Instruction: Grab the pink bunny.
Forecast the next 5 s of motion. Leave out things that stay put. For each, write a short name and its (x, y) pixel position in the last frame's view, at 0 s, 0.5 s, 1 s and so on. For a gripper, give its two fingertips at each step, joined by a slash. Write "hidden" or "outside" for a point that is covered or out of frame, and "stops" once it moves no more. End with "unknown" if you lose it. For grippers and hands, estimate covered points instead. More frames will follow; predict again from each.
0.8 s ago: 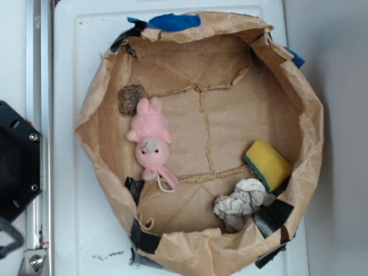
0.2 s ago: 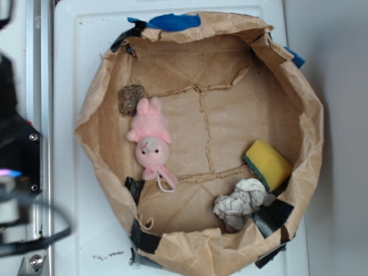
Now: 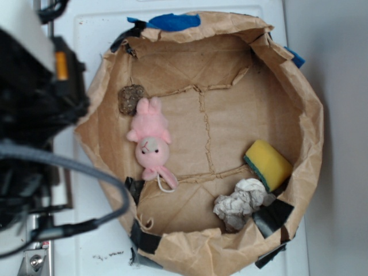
robot's right gripper: (62, 109)/(64, 198) (114, 108)/(120, 193) (147, 123)/(153, 206) (156, 123)/(162, 206) (159, 126)/(193, 196) (144, 141)/(195, 201) (143, 137)/(198, 194) (136, 145)/(205, 177) (148, 160)/(214, 185) (138, 168)/(201, 191) (138, 168)/(201, 191)

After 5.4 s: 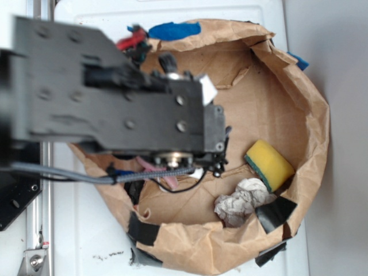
pink plush bunny: (151, 141) (151, 141) (151, 141) (151, 141) (151, 141) (149, 141) (152, 142) (156, 143) (162, 137) (168, 122) (158, 118)
robot's right gripper: (125, 162)/(182, 182) (135, 153)/(191, 170) (153, 151)/(209, 166) (129, 157)/(183, 173) (125, 154)/(177, 173) (133, 151)/(184, 165) (138, 151)/(186, 164) (152, 156)/(195, 168) (157, 150)/(190, 163) (178, 124)/(208, 153) (172, 119)/(203, 160)

